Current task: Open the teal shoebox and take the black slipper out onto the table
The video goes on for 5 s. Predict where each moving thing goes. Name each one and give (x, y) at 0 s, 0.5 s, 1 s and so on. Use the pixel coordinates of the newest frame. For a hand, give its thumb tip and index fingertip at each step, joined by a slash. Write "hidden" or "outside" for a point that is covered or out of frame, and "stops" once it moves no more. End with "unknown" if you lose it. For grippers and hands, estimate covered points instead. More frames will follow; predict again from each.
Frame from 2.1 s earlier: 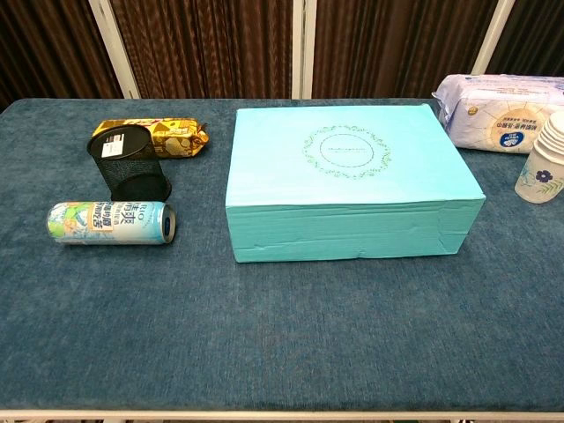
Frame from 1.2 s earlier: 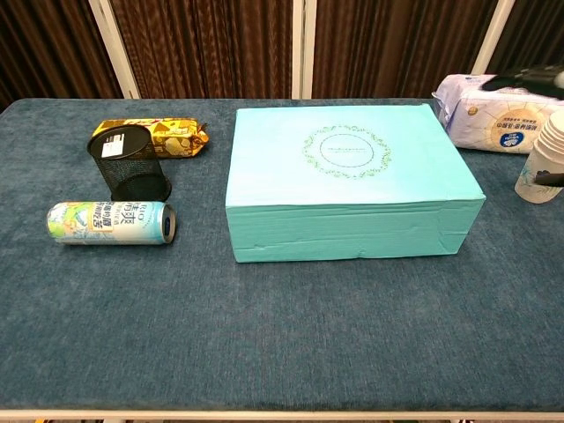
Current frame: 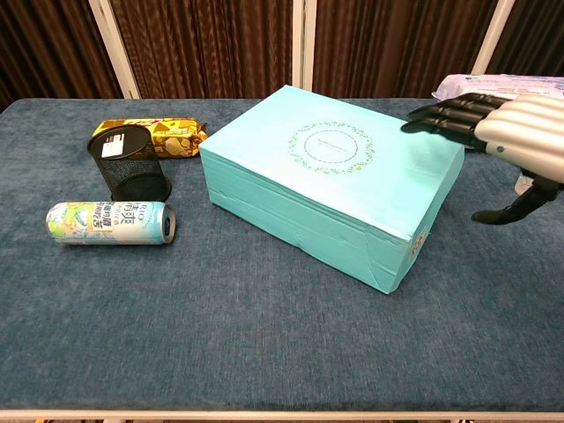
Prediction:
teal shoebox: (331, 183) (331, 183) (323, 182) (323, 178) (330, 153) (334, 131) (345, 124) (350, 125) (345, 141) (342, 152) (342, 152)
five-fingered robot hand: (472, 217)/(401, 129) (454, 210)/(388, 135) (430, 212)/(370, 152) (426, 201)/(386, 154) (433, 157)/(411, 115) (446, 105)/(449, 81) (468, 52)/(487, 50) (480, 12)/(496, 8) (468, 25)/(458, 0) (424, 108)/(396, 52) (378, 167)/(338, 103)

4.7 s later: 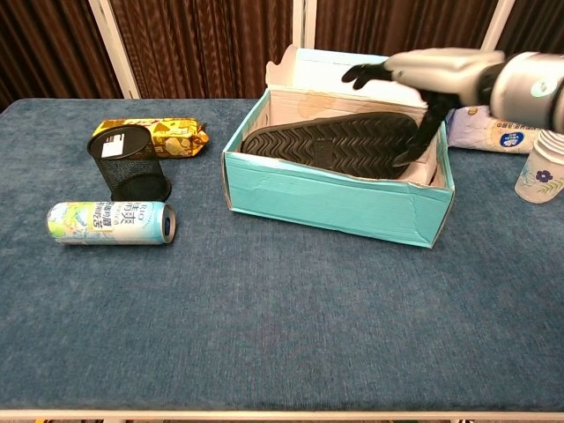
teal shoebox: (342, 152) (342, 152) (342, 152) (344, 143) (314, 164) (307, 168) (307, 167) (307, 167) (307, 167) (306, 164) (305, 162)
black slipper: (330, 146) (333, 151) (337, 156) (339, 137) (348, 80) (270, 69) (178, 100) (145, 232) (198, 210) (193, 228) (192, 240)
five-fingered robot hand: (394, 164)/(354, 87) (367, 168)/(327, 113) (346, 173)/(307, 136) (341, 148)/(308, 109) (344, 90)/(315, 41) (278, 74)/(267, 18) (201, 106)/(202, 41) (181, 250)/(154, 181) (238, 230)/(207, 189) (226, 218)/(166, 145) (224, 205)/(146, 109)

